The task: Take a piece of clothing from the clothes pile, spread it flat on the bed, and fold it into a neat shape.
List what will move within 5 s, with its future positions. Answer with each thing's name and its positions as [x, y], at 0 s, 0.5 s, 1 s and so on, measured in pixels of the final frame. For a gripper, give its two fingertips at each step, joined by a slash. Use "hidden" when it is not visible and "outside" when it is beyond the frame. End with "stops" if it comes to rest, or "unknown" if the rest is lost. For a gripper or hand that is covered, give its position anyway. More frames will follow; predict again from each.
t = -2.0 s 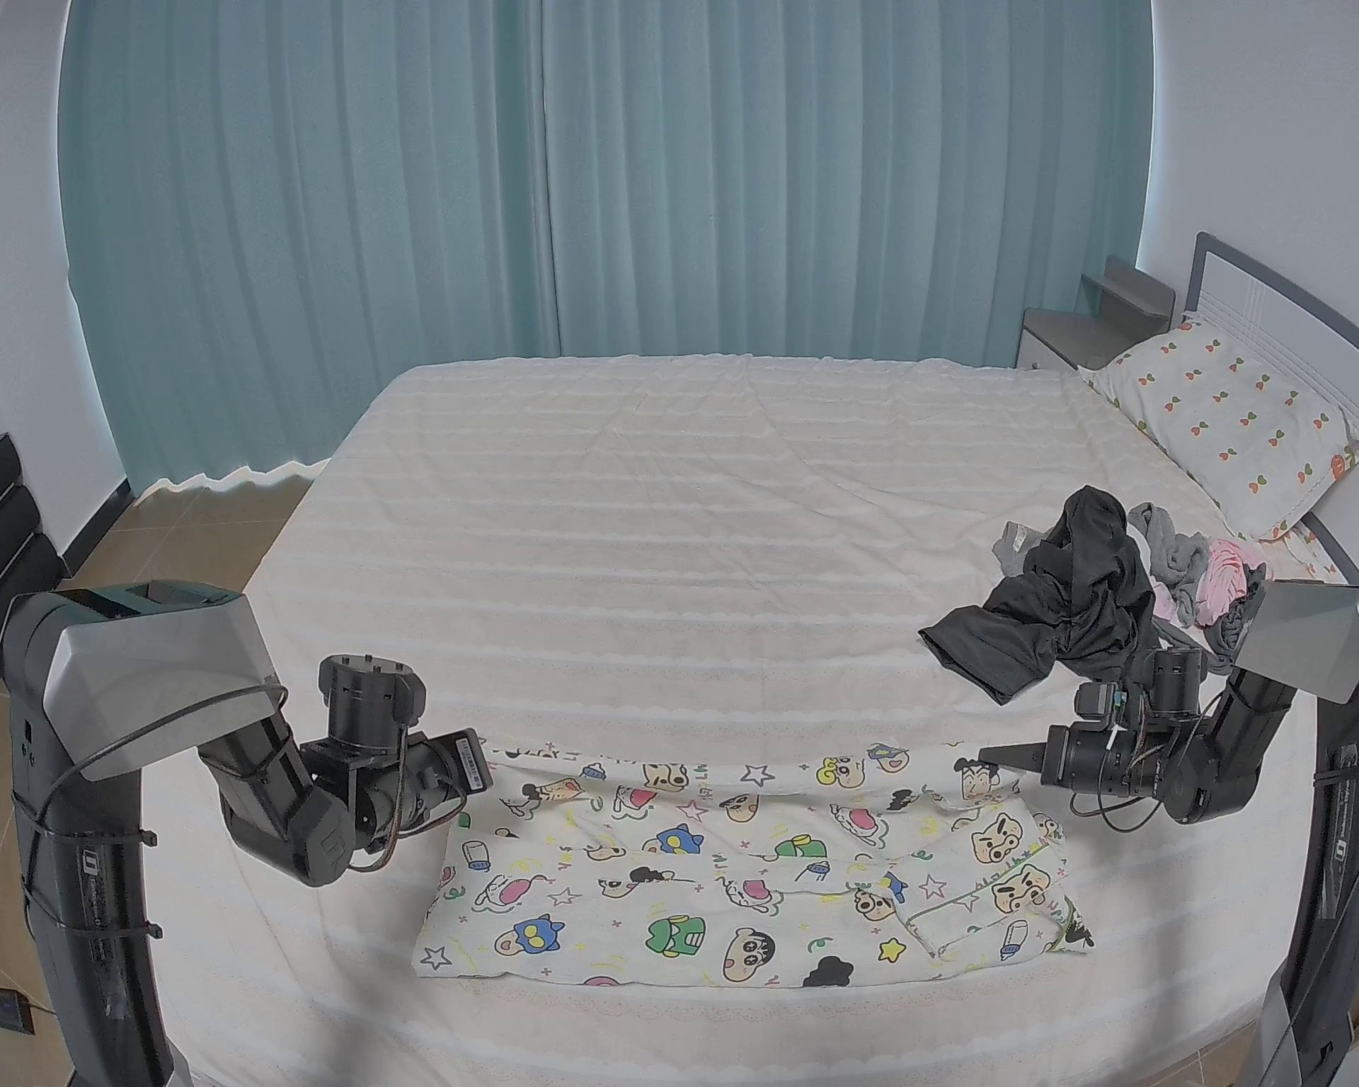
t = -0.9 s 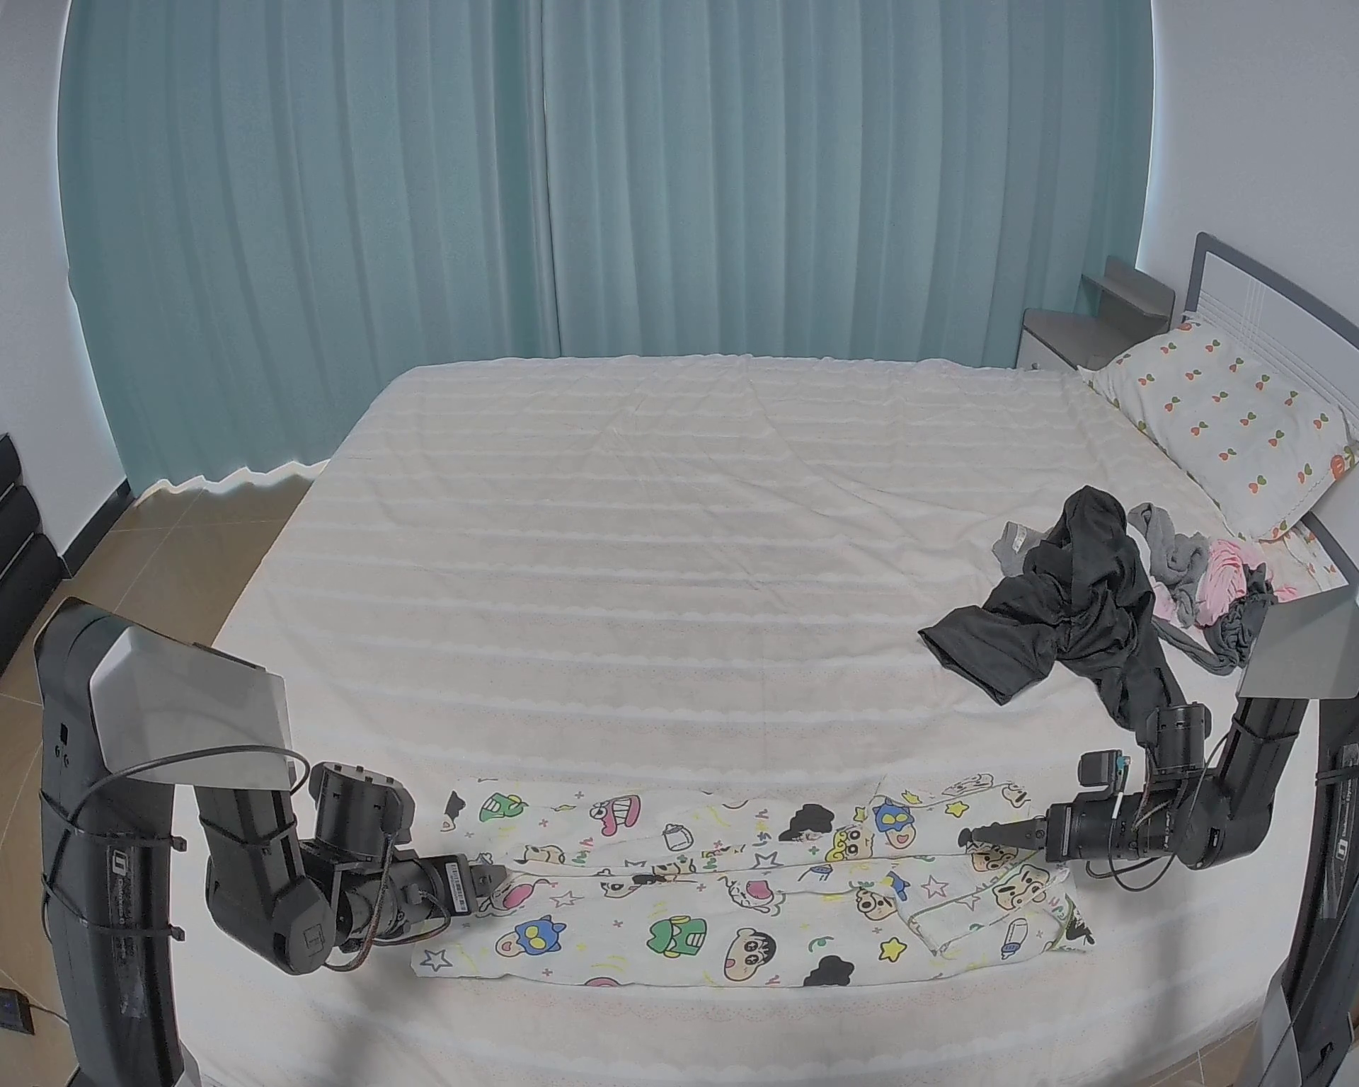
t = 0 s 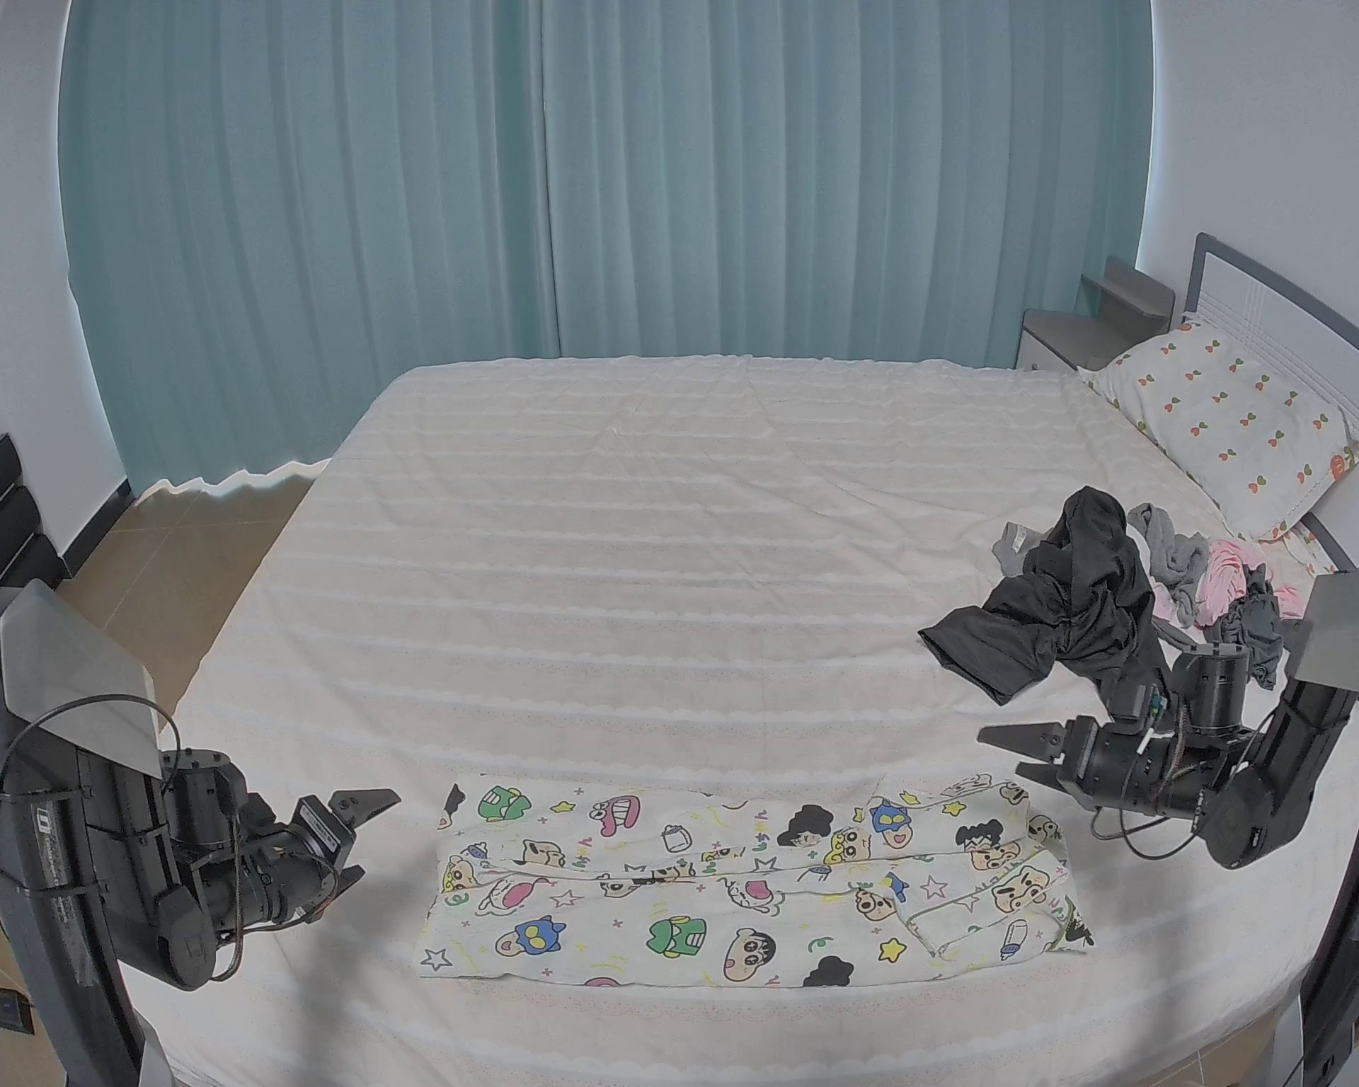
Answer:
robot's left gripper: [357, 866]/[389, 795] [344, 861]/[370, 786] [343, 866]/[373, 793] [380, 838]/[428, 784] [431, 836]/[499, 808] [467, 834]/[479, 829] [471, 786]/[475, 785] [447, 797]/[483, 787] [424, 821]/[502, 800] [440, 839]/[508, 824] [459, 815]/[463, 814]
robot's right gripper: [970, 726]/[1006, 761] [908, 800]/[963, 821] [932, 814]/[991, 836] [973, 768]/[1029, 796] [968, 771]/[1023, 794] [962, 785]/[1019, 807] stops

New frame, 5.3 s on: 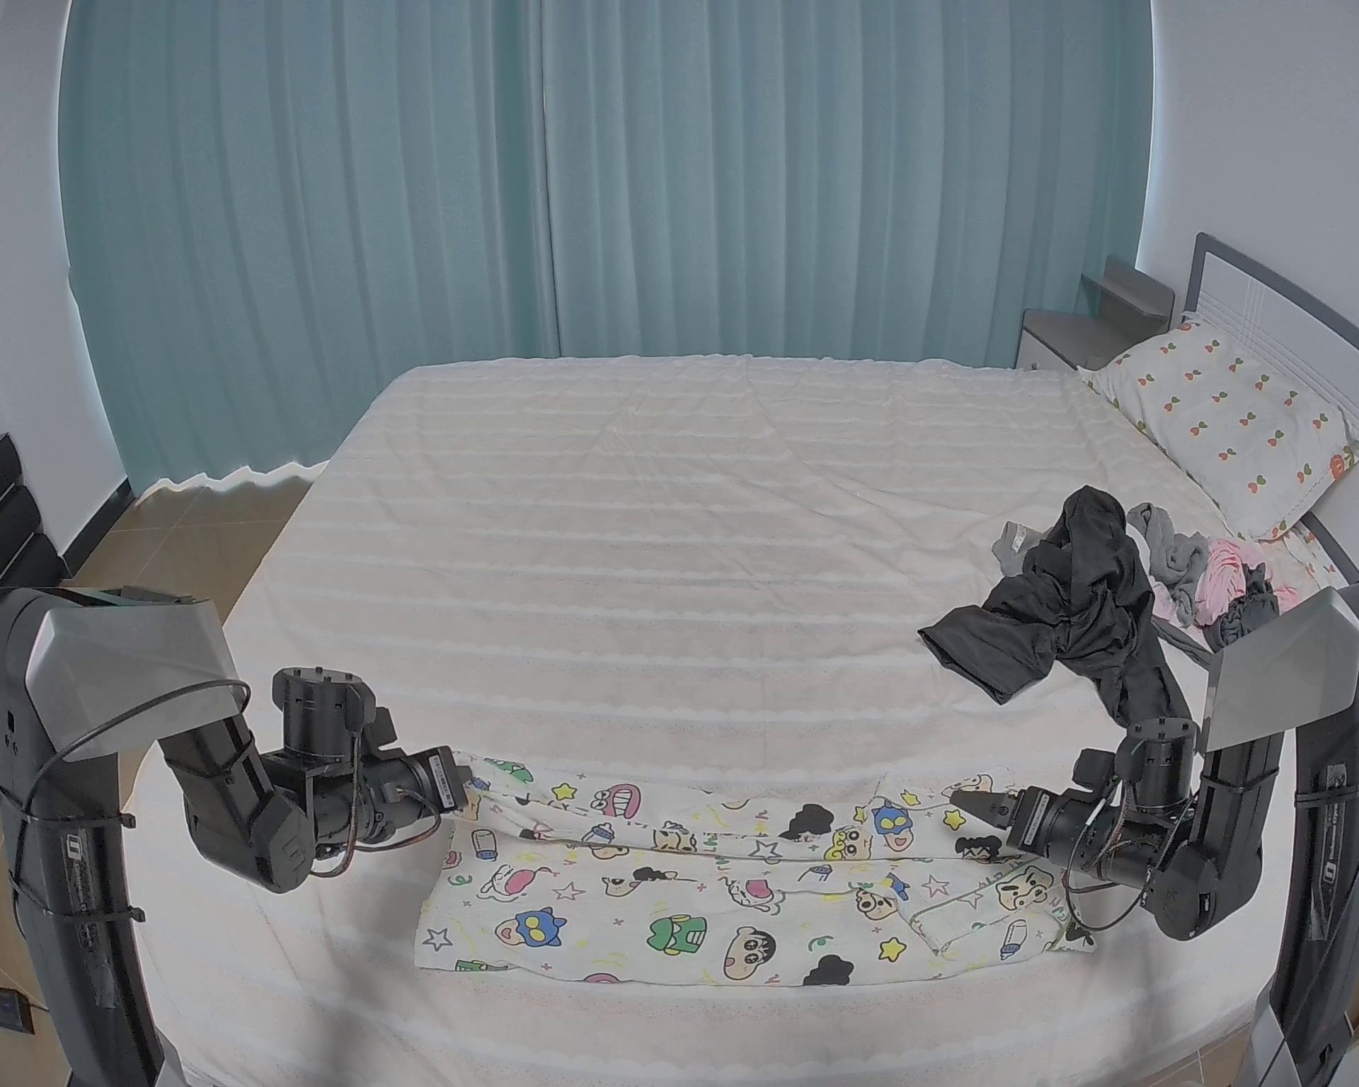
white cartoon-print shirt: [747, 879] [739, 873] [739, 873] [748, 880] [752, 885] [752, 885] [752, 885] [752, 885] [745, 885] [735, 883] [640, 873]
robot's left gripper: [465, 766]/[469, 765] [482, 701]/[485, 700] [477, 716]/[481, 715] [453, 809]/[457, 809] [458, 870]/[462, 871] [404, 873]/[485, 883] [392, 857]/[470, 843] [426, 863]/[512, 858] [482, 879]/[499, 879] [457, 851]/[463, 851] [378, 822]/[383, 821]
robot's right gripper: [955, 796]/[1013, 816] [952, 802]/[1011, 821] [952, 807]/[1010, 825] [950, 810]/[1009, 828] [948, 815]/[1007, 832] [948, 818]/[1008, 834] [959, 805]/[1020, 818] [962, 800]/[1023, 812] [963, 798]/[1024, 810] [966, 792]/[1026, 805] [977, 778]/[1036, 793]

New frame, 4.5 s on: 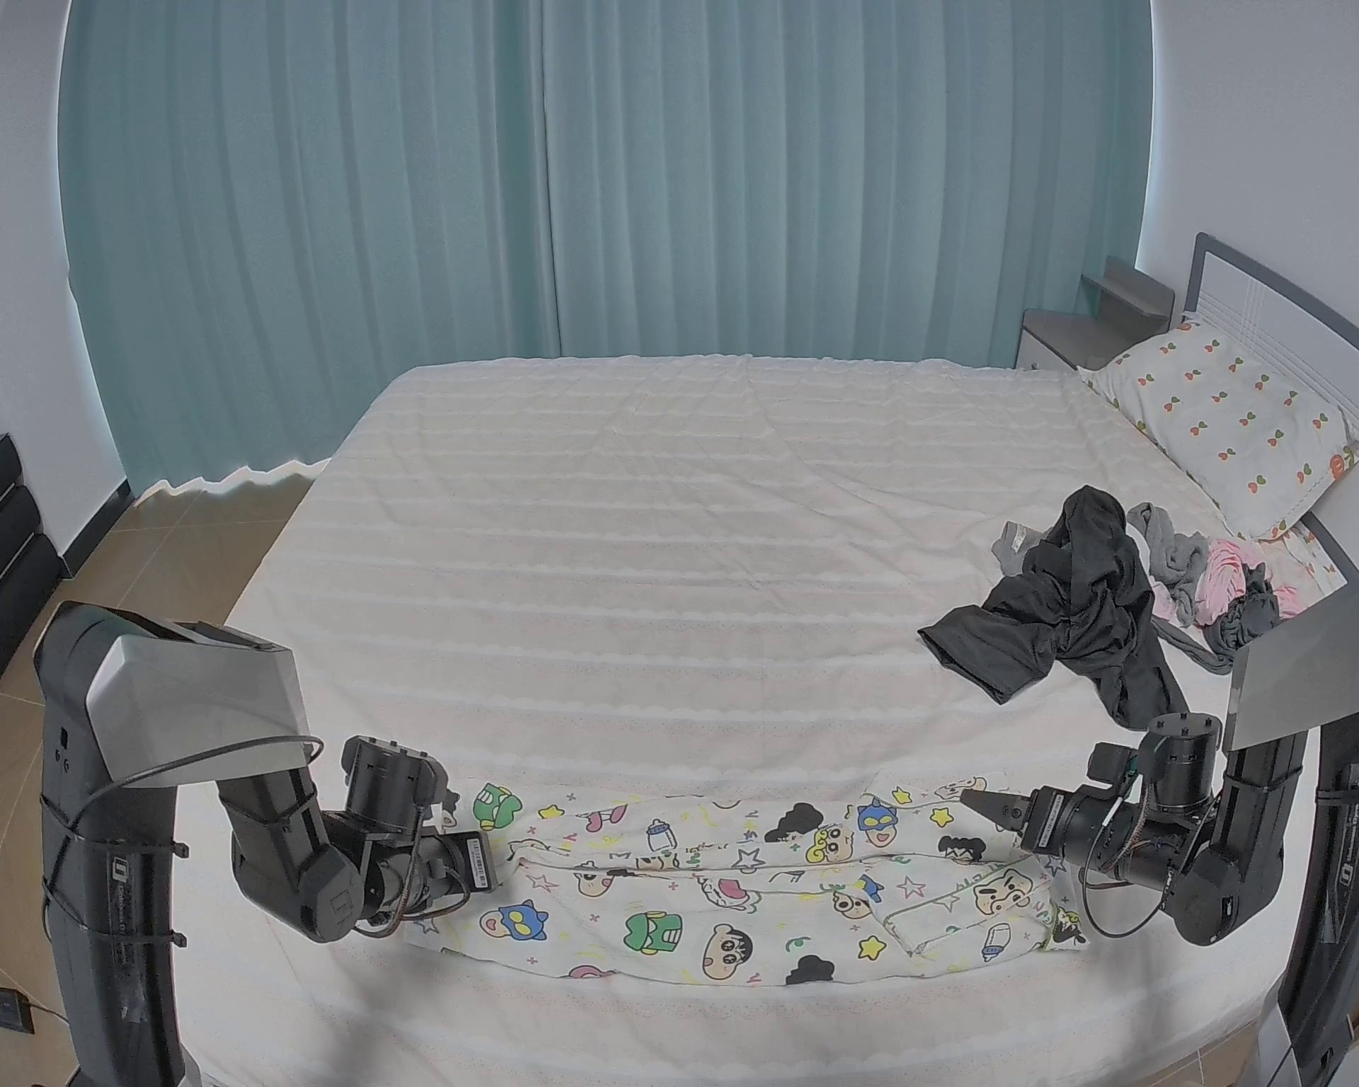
white cartoon-print shirt: [735, 883] [640, 873] [546, 862] [554, 860] [562, 857] [571, 858] [581, 868] [584, 863] [586, 846] [590, 832] [612, 830]
robot's left gripper: [457, 851]/[463, 851] [378, 822]/[383, 821] [236, 784]/[240, 782] [186, 720]/[190, 717] [396, 722]/[402, 721] [596, 767]/[603, 766] [573, 777]/[685, 749] [491, 819]/[592, 777] [483, 874]/[552, 806] [475, 864]/[531, 792] [450, 858]/[499, 783]
robot's right gripper: [966, 792]/[1026, 805] [977, 778]/[1036, 793] [977, 778]/[1036, 793] [976, 781]/[1035, 797] [977, 784]/[1035, 800] [976, 789]/[1035, 804] [972, 795]/[1031, 809] [958, 808]/[1019, 820] [941, 822]/[1002, 832] [933, 827]/[995, 836] [918, 824]/[981, 834]

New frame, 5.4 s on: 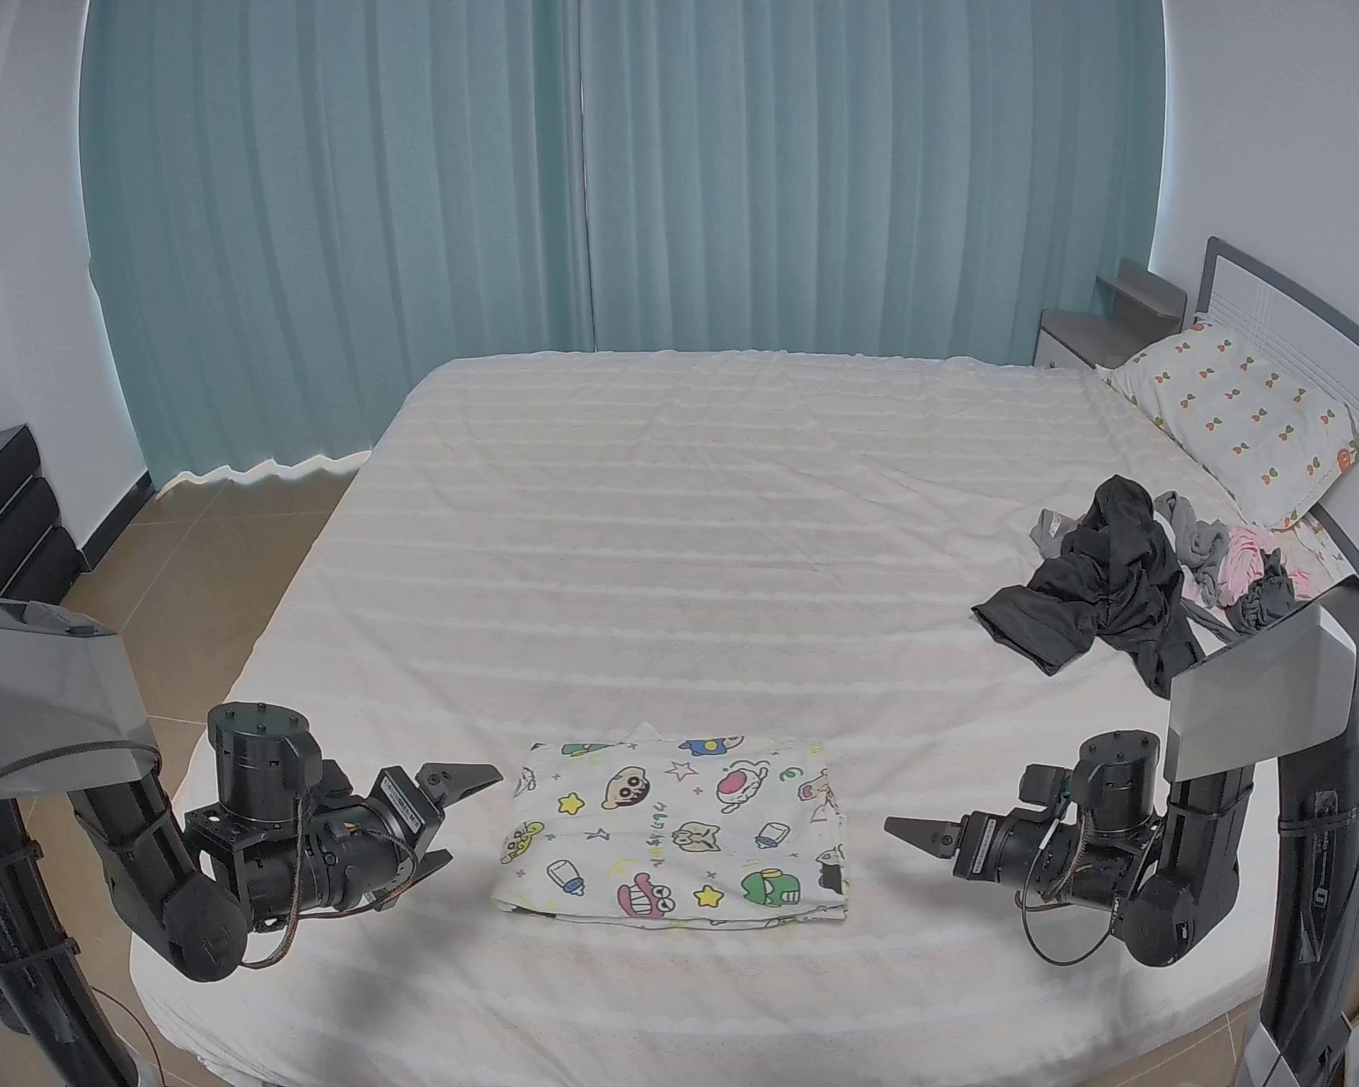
white cartoon-print shirt: [673, 830] [744, 835] [761, 842] [766, 844] [769, 847] [771, 852] [774, 869] stops
robot's right gripper: [888, 819]/[950, 830] [865, 845]/[930, 851] [890, 881]/[918, 878] [926, 894]/[929, 894] [909, 859]/[976, 854] [887, 740]/[950, 759] [873, 730]/[934, 756] [861, 732]/[921, 758] [847, 768]/[909, 790] [889, 775]/[891, 776] [908, 762]/[914, 764]

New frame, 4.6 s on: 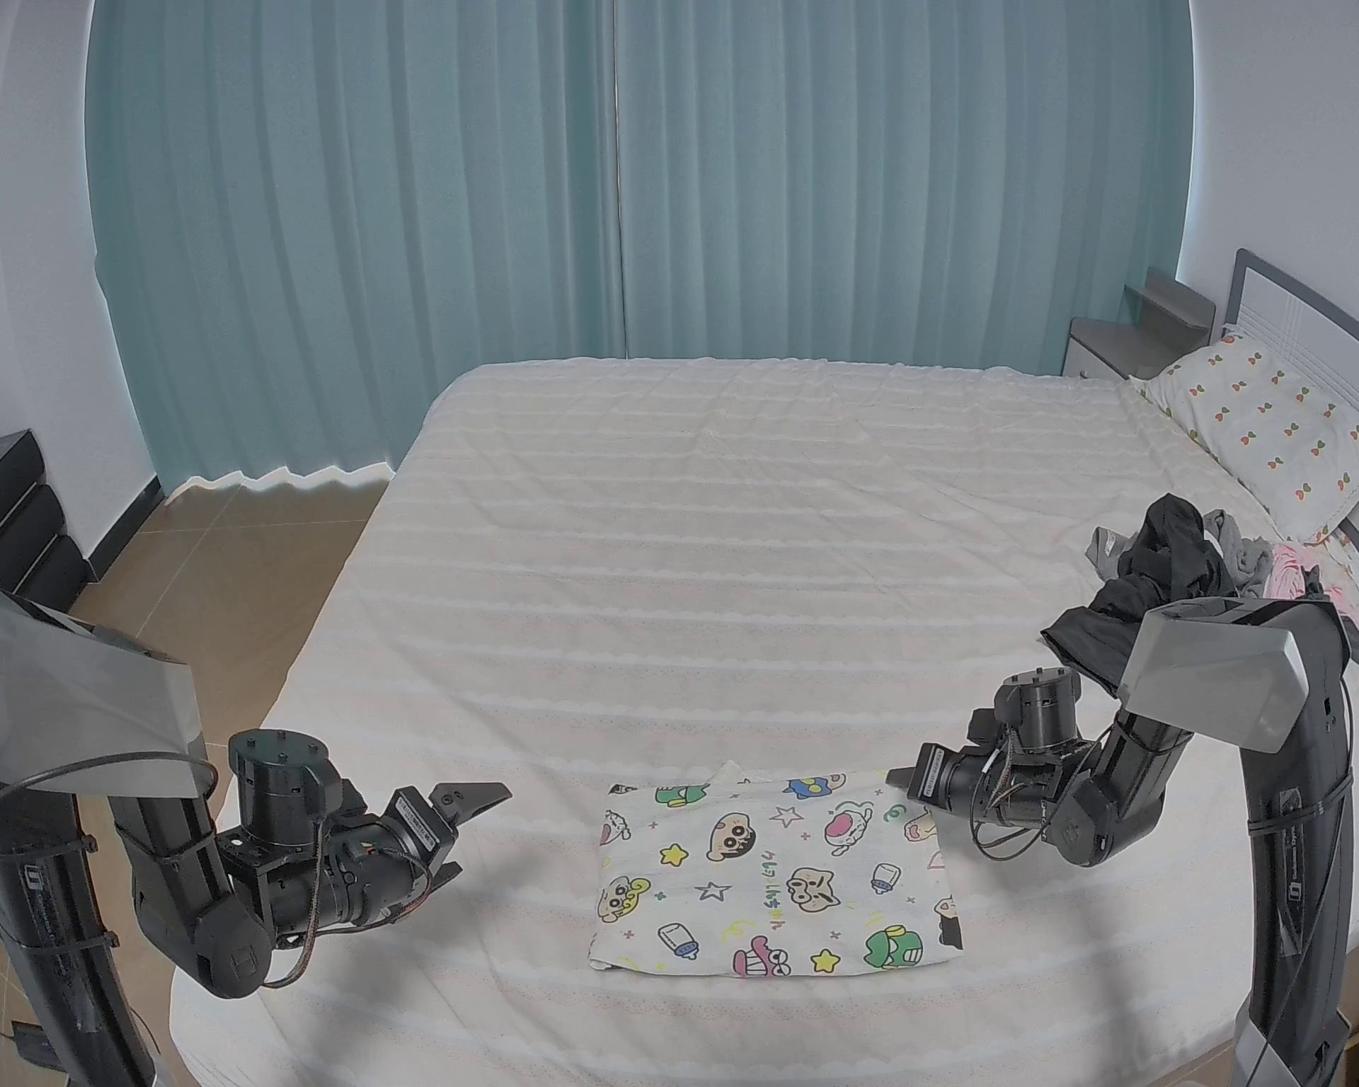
white cartoon-print shirt: [777, 875] [777, 875] [777, 875] [777, 875] [777, 875] [779, 874] [788, 873] [793, 875] [800, 875] [805, 879] [810, 883]
robot's left gripper: [457, 866]/[504, 795] [457, 866]/[504, 796] [475, 847]/[543, 807] [541, 852]/[628, 839] [594, 864]/[686, 855] [667, 867]/[672, 866] [659, 856]/[665, 854] [665, 858]/[670, 856] [672, 857]/[677, 855] [680, 862]/[685, 861] [686, 866]/[691, 864]
robot's right gripper: [895, 773]/[897, 774] [903, 758]/[923, 766] [888, 786]/[952, 811] [869, 838]/[942, 851] [838, 867]/[915, 870] [864, 859]/[871, 861] [875, 843]/[882, 845] [889, 839]/[895, 841] [893, 839]/[899, 841] stops

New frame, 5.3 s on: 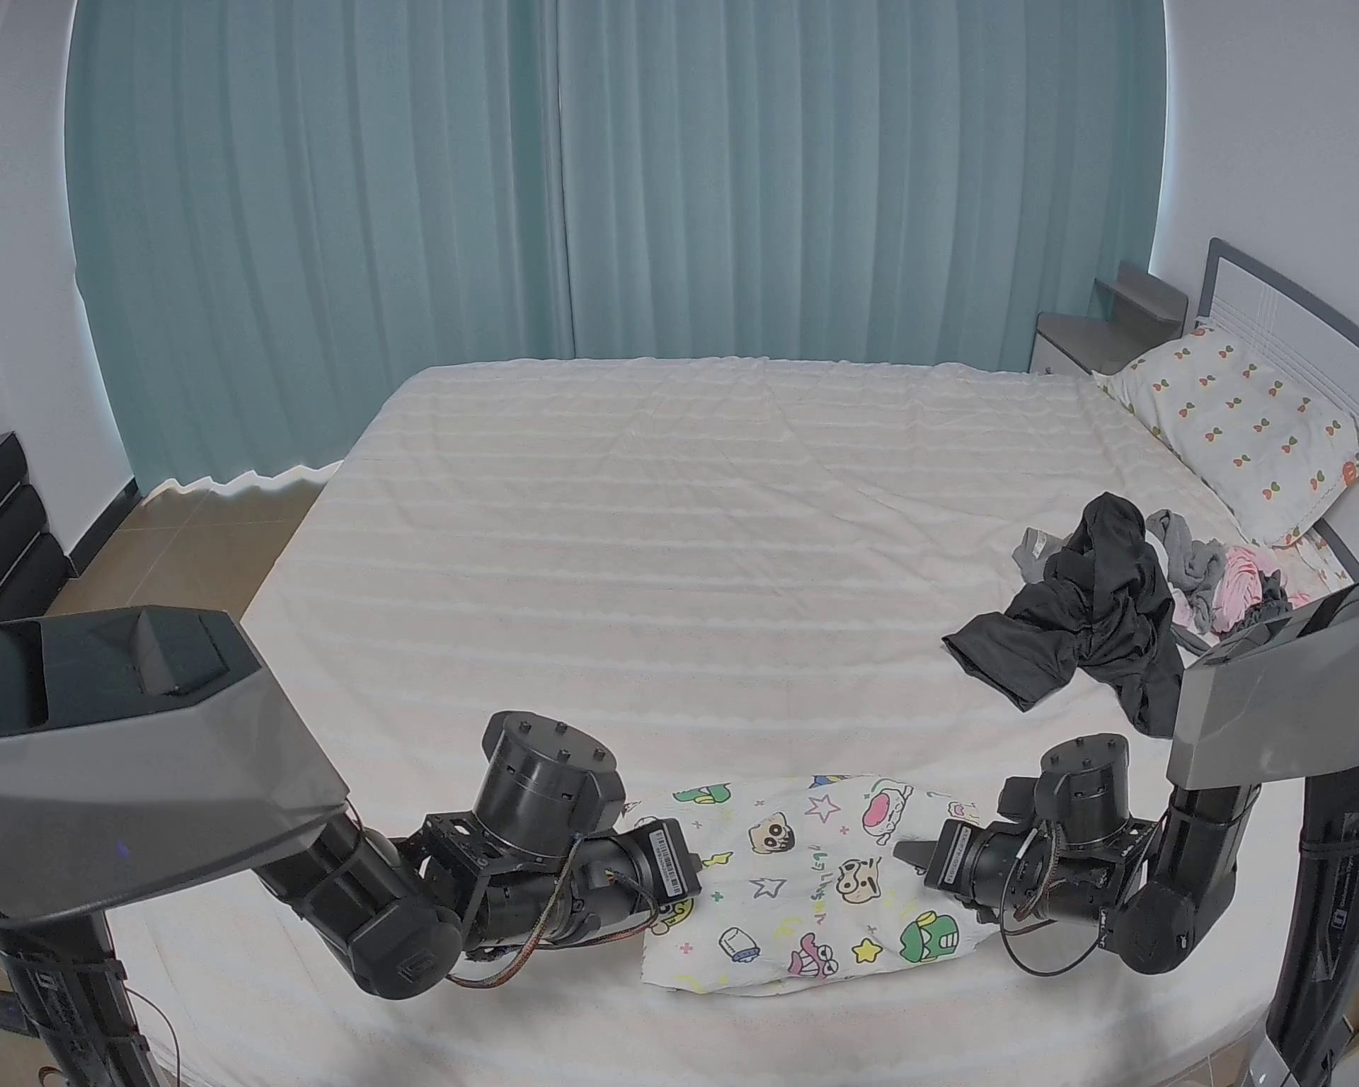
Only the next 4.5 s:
white cartoon-print shirt: [811, 883] [809, 877] [817, 869] [826, 862] [831, 859] [825, 874] [819, 889] stops
robot's left gripper: [687, 864]/[692, 863] [684, 843]/[689, 841] [697, 832]/[702, 829] [707, 823]/[712, 821] [711, 830]/[716, 827] [676, 842]/[681, 841] [629, 885]/[670, 875] [541, 890]/[635, 865] [504, 897]/[593, 869] [419, 808]/[506, 766]
robot's right gripper: [899, 847]/[905, 849] [899, 842]/[906, 845] [904, 832]/[910, 835] [918, 822]/[924, 825] [924, 824]/[930, 826] [914, 833]/[920, 835] [912, 861]/[918, 862] [933, 870]/[940, 871] [929, 861]/[998, 875] [1030, 751]/[1097, 771]

